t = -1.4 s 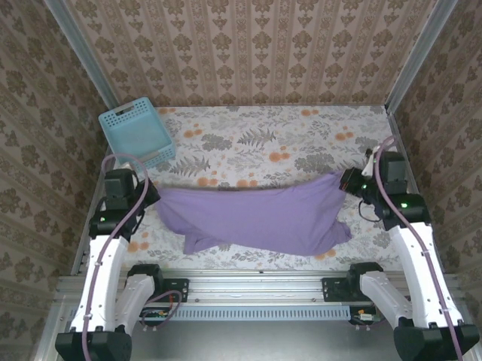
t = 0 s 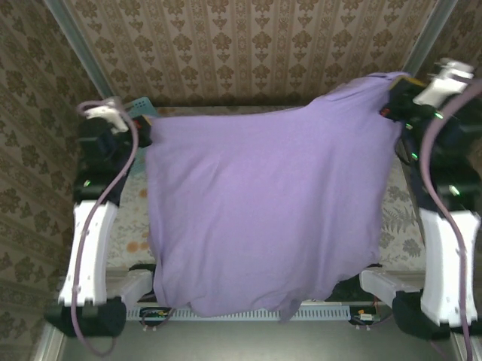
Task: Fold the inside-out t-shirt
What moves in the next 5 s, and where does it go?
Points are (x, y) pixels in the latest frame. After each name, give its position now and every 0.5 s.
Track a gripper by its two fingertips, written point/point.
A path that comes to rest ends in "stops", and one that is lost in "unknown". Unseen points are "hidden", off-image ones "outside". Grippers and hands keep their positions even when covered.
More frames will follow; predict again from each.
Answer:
purple t-shirt: (267, 202) (268, 195) (269, 188) (270, 180) (270, 180) (270, 179) (271, 177) (273, 172) stops
robot's left gripper: (143, 118)/(143, 118) (185, 139)/(186, 138) (186, 118)/(186, 118) (178, 109)/(190, 104) (179, 157)/(196, 151) (200, 200)/(216, 196) (201, 201)/(217, 195) (206, 189)/(223, 184) (201, 201)/(220, 205) (195, 210)/(209, 212) (179, 218)/(189, 217)
robot's right gripper: (405, 78)/(405, 78) (342, 112)/(343, 112) (334, 91)/(335, 91) (328, 84)/(346, 91) (316, 135)/(335, 143) (301, 194)/(320, 204) (298, 177)/(317, 193) (315, 168)/(334, 184) (299, 192)/(323, 202) (304, 197)/(326, 210) (316, 194)/(338, 210)

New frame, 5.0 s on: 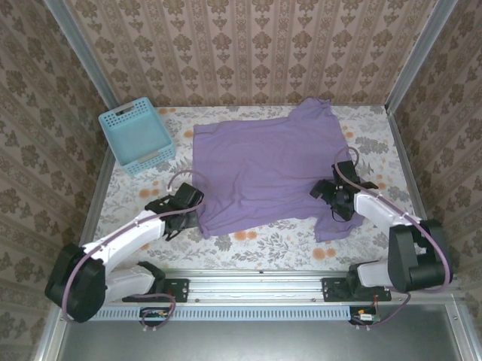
robot's left gripper: (179, 218)/(190, 217) (201, 229)/(213, 229) (189, 236)/(196, 235) (194, 236)/(202, 235) (199, 237)/(201, 237) (194, 237)/(201, 236) (198, 239)/(204, 237) (200, 238)/(202, 238) (204, 223)/(204, 223) (194, 216)/(195, 216) (180, 213)/(180, 213)
robot's right gripper: (316, 194)/(338, 209) (305, 195)/(329, 207) (315, 198)/(338, 212) (312, 196)/(336, 208) (316, 199)/(340, 212) (318, 199)/(341, 213) (318, 199)/(341, 213) (319, 199)/(343, 212) (324, 200)/(347, 214) (330, 195)/(352, 211) (320, 208)/(341, 220)

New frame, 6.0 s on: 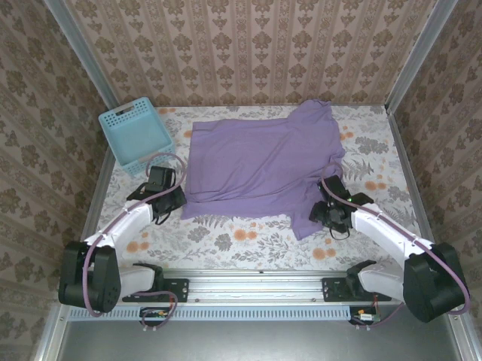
robot's left gripper: (177, 199)/(177, 199) (178, 200)/(178, 199) (182, 200)/(182, 200) (176, 201)/(179, 200) (193, 193)/(207, 192) (232, 198)/(247, 200) (248, 197)/(263, 199) (269, 209)/(282, 213) (279, 212)/(283, 214) (281, 214)/(281, 214) (279, 214)/(279, 214)
robot's right gripper: (316, 216)/(333, 222) (320, 223)/(321, 223) (318, 221)/(321, 222) (288, 192)/(298, 193) (317, 204)/(325, 206) (303, 217)/(312, 219) (285, 196)/(293, 198) (304, 206)/(313, 209) (308, 204)/(309, 205) (332, 203)/(332, 203) (326, 200)/(327, 201)

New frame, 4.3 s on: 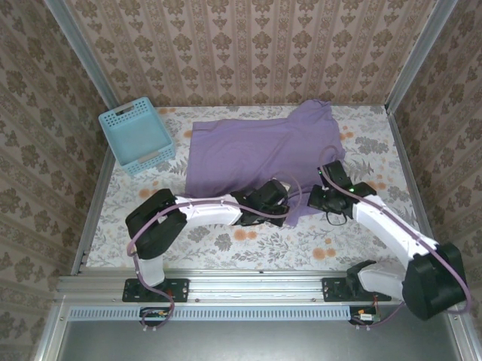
robot's left gripper: (283, 213)/(283, 213) (280, 215)/(280, 215) (277, 214)/(278, 214) (276, 216)/(276, 216) (271, 221)/(273, 222) (271, 220)/(272, 221) (271, 221)/(273, 222) (270, 224)/(272, 225) (256, 215)/(262, 218) (171, 216)/(183, 211) (175, 213)/(185, 208)
robot's right gripper: (315, 200)/(316, 201) (328, 204)/(329, 205) (329, 191)/(332, 194) (316, 193)/(326, 202) (299, 184)/(312, 186) (308, 189)/(315, 189) (304, 191)/(312, 191) (313, 182)/(314, 182) (316, 181)/(316, 182) (324, 183)/(324, 183) (328, 184)/(329, 184)

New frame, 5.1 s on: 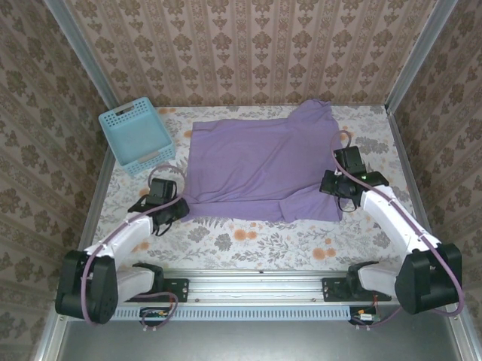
robot's left gripper: (176, 211)/(183, 207) (176, 202)/(177, 202) (174, 200)/(174, 200) (185, 235)/(186, 235) (186, 231)/(187, 231) (174, 180)/(174, 180) (181, 238)/(181, 237) (181, 220)/(182, 219) (183, 188)/(183, 187) (182, 178)/(186, 176) (191, 184)/(202, 179)
robot's right gripper: (329, 184)/(330, 184) (339, 186)/(340, 186) (363, 188)/(363, 188) (374, 203)/(375, 203) (377, 202)/(377, 202) (376, 164)/(377, 164) (372, 201)/(373, 201) (366, 190)/(367, 190) (354, 152)/(355, 153) (338, 130)/(345, 134) (329, 168)/(343, 176)

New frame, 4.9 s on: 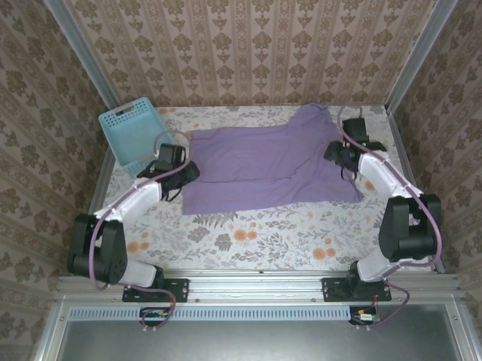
purple t-shirt: (273, 163) (275, 162) (275, 162) (273, 162) (271, 163) (271, 163) (272, 176) (272, 188) (272, 193) stops
robot's left gripper: (183, 177)/(194, 171) (196, 199)/(205, 194) (193, 197)/(203, 191) (192, 198)/(202, 192) (188, 199)/(198, 193) (208, 176)/(220, 171) (206, 195)/(218, 191) (208, 222)/(222, 218) (185, 168)/(201, 162) (183, 159)/(196, 155) (185, 164)/(193, 161)
robot's right gripper: (331, 154)/(346, 160) (342, 189)/(354, 200) (351, 184)/(361, 195) (334, 190)/(343, 200) (345, 186)/(354, 197) (308, 157)/(324, 165) (305, 193)/(322, 199) (316, 216)/(332, 226) (314, 158)/(332, 165) (305, 150)/(321, 156) (306, 151)/(322, 157)

